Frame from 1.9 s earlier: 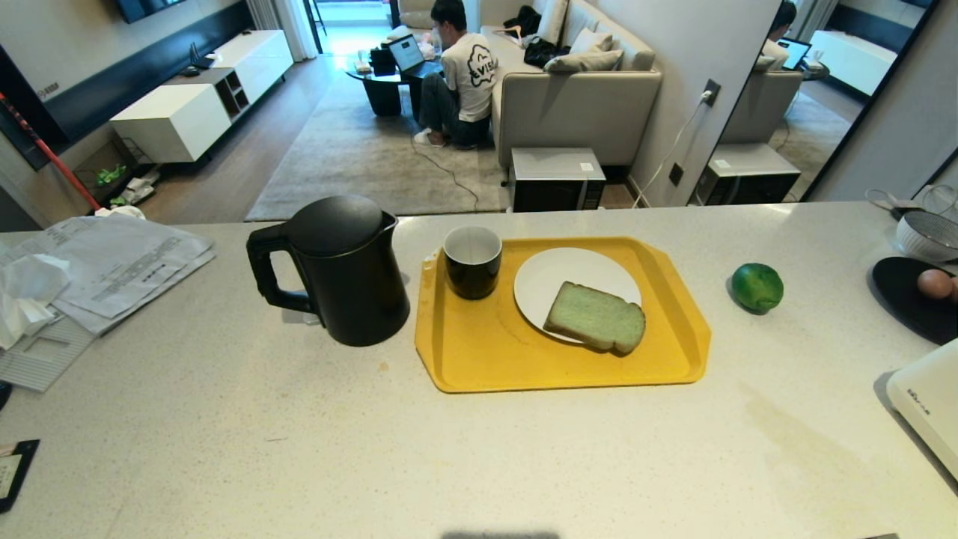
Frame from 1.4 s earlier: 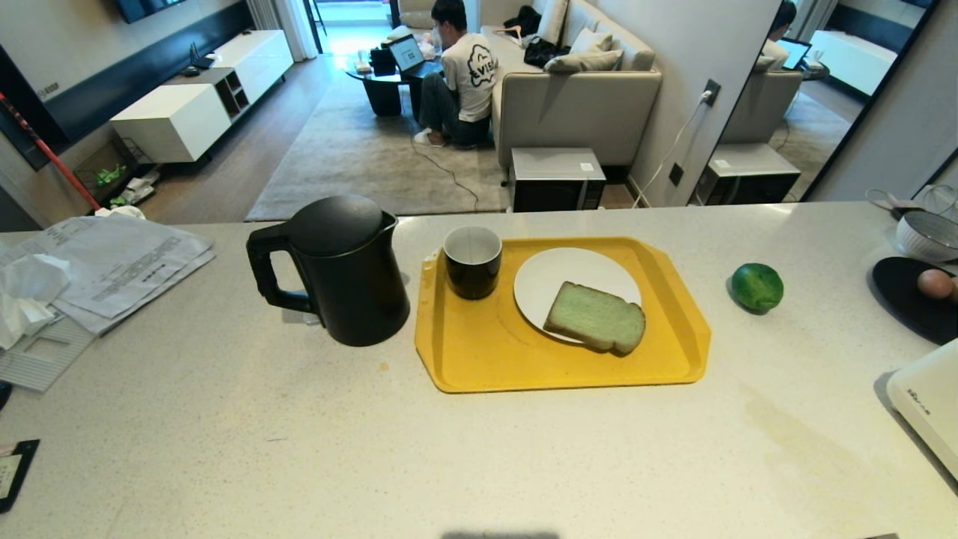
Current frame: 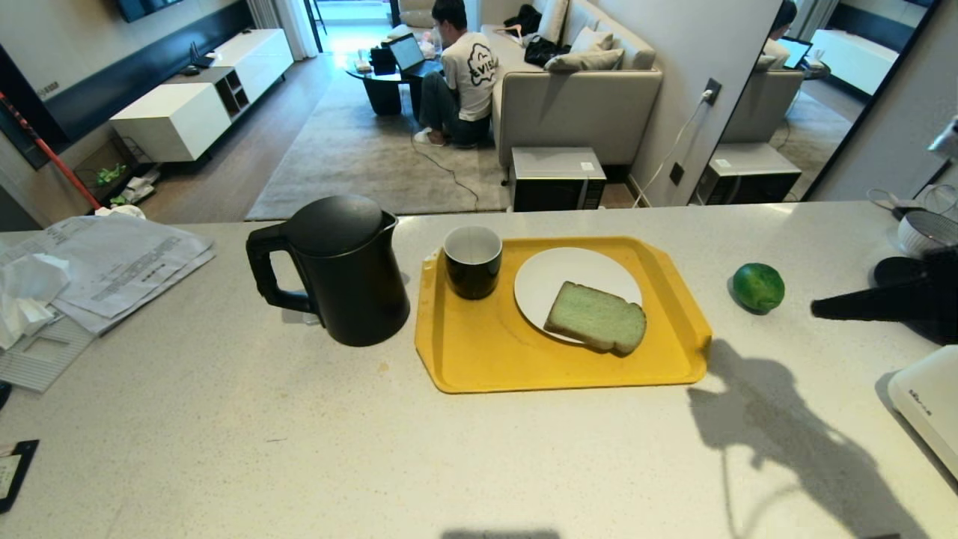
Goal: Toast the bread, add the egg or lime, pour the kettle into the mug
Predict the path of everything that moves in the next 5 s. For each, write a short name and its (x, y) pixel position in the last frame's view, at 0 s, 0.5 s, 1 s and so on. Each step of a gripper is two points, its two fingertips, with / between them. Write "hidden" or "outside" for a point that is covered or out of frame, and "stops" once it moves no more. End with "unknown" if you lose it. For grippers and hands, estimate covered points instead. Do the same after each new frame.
robot's right gripper: (820, 310)/(822, 310) (717, 305)/(718, 306) (694, 352)/(695, 353) (652, 320)/(682, 351) (634, 315)/(676, 357) (622, 308)/(665, 354) (613, 308)/(656, 355) (608, 305)/(649, 353) (603, 301)/(642, 350) (601, 305)/(638, 354) (596, 294)/(630, 347)

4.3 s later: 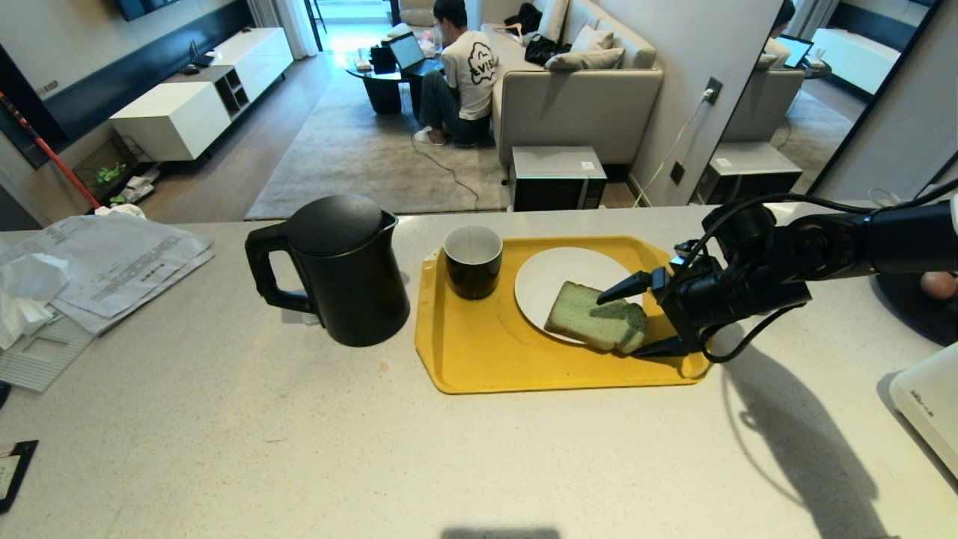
green bread slice: (596, 319) (596, 319) (596, 314) (596, 309) (603, 304) (669, 280) (806, 247) (907, 209) (904, 204) (908, 216) (913, 216)
robot's right gripper: (601, 303)/(639, 353) (598, 298)/(634, 349) (598, 300)/(626, 344) (617, 325)/(618, 326) (634, 312)/(635, 314) (700, 279)/(701, 280) (862, 269)/(864, 269) outside outside outside outside

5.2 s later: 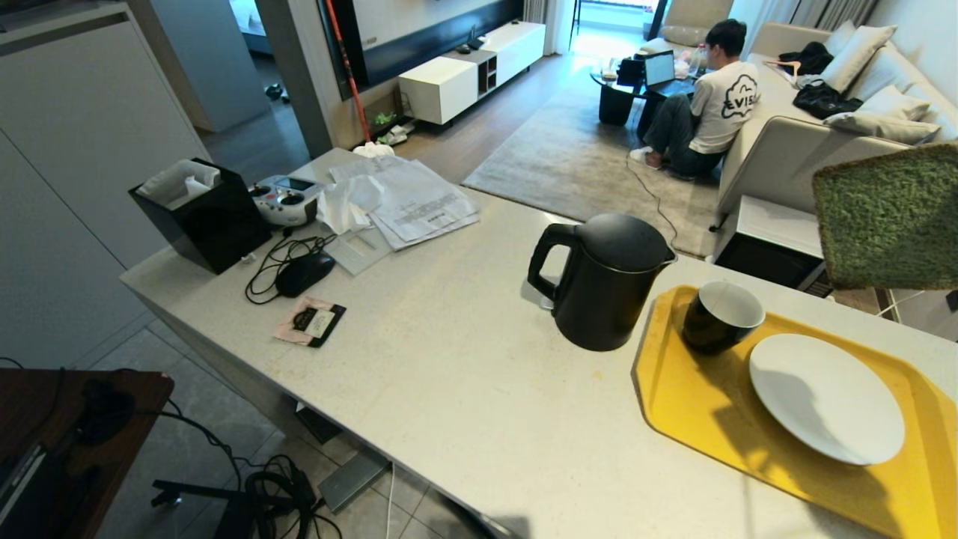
green bread slice: (915, 214) (909, 212) (909, 216) (930, 189) (907, 184) (918, 167) (924, 165) (895, 180) (865, 178) (852, 172) (849, 176)
black toaster lever: hidden hidden hidden hidden hidden hidden (852, 367) (779, 335) (775, 332) stops
robot's right gripper: outside outside outside outside outside outside outside outside (919, 180)/(922, 178) (910, 184)/(913, 182) (906, 190)/(908, 189)

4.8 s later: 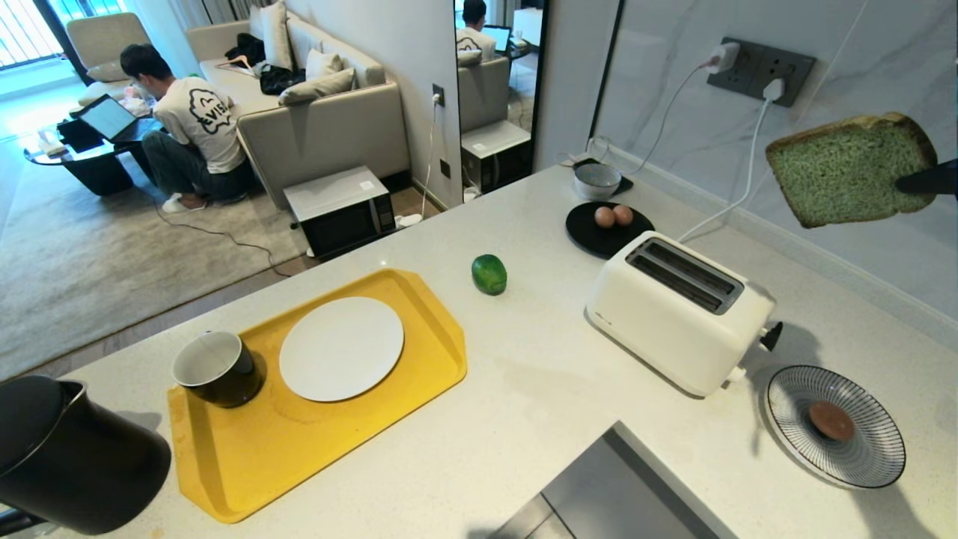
green bread slice: (852, 171) (845, 182) (859, 175) (868, 178) (864, 193) (839, 225) (801, 258) (770, 280) (759, 290) (750, 299) (745, 305)
black toaster lever: (771, 337) (771, 337) (771, 337) (782, 354) (804, 384) (810, 392) stops
robot's right gripper: (908, 185)/(911, 184) (905, 195)/(907, 193) (922, 190)/(925, 189) (933, 194)/(936, 192) (927, 204)/(930, 202) (910, 241)/(913, 239) (859, 273)/(861, 271) (823, 290)/(824, 288) (805, 297)/(806, 295) (801, 308)/(802, 306) (795, 307)/(796, 306)

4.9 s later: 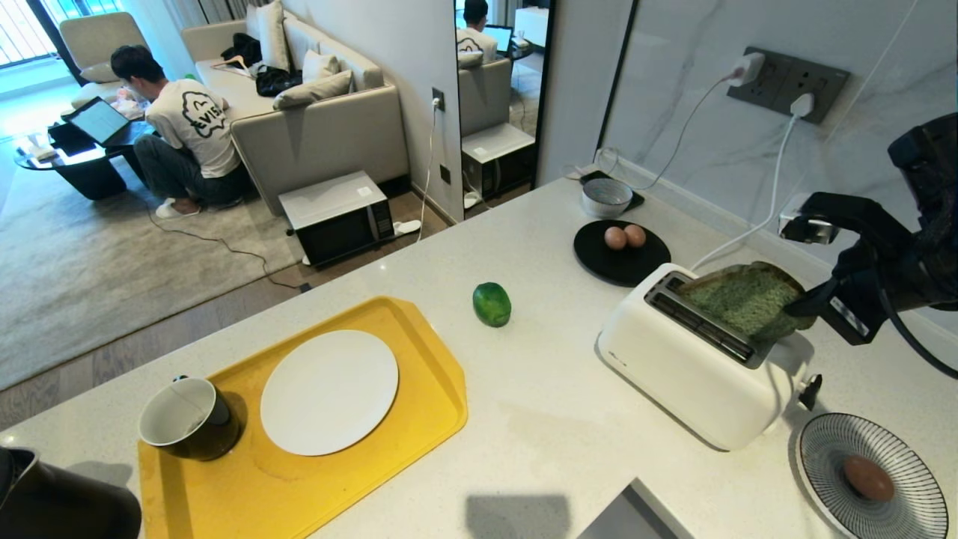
green bread slice: (745, 305) (744, 301) (747, 302) (749, 305) (723, 298) (717, 300) (721, 304) (721, 304) (721, 304) (721, 305) (714, 313)
robot's right gripper: (795, 311)/(797, 309) (792, 300)/(793, 298) (803, 316)/(804, 314) (805, 317)/(807, 315) (794, 323)/(811, 300) (776, 328)/(813, 285) (833, 349)/(868, 321) (870, 392)/(871, 391) (829, 389)/(830, 388) (814, 396)/(815, 395) (798, 395)/(799, 394)

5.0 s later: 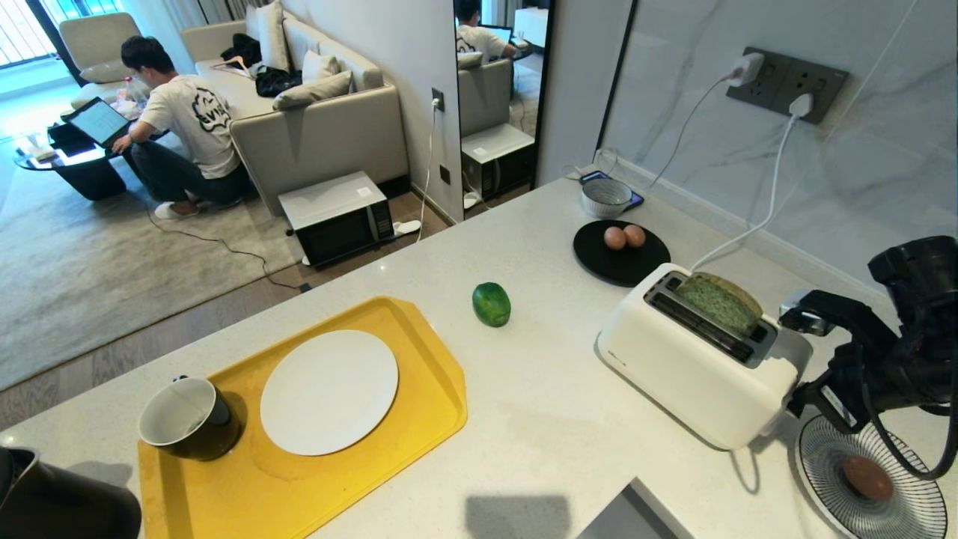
robot's right gripper: (798, 395)/(799, 394) (793, 405)/(794, 404) (790, 411)/(791, 410) (786, 414)/(787, 413) (785, 415)/(786, 414) (786, 413)/(786, 412) (785, 410)/(786, 410) (785, 405)/(786, 404) stops

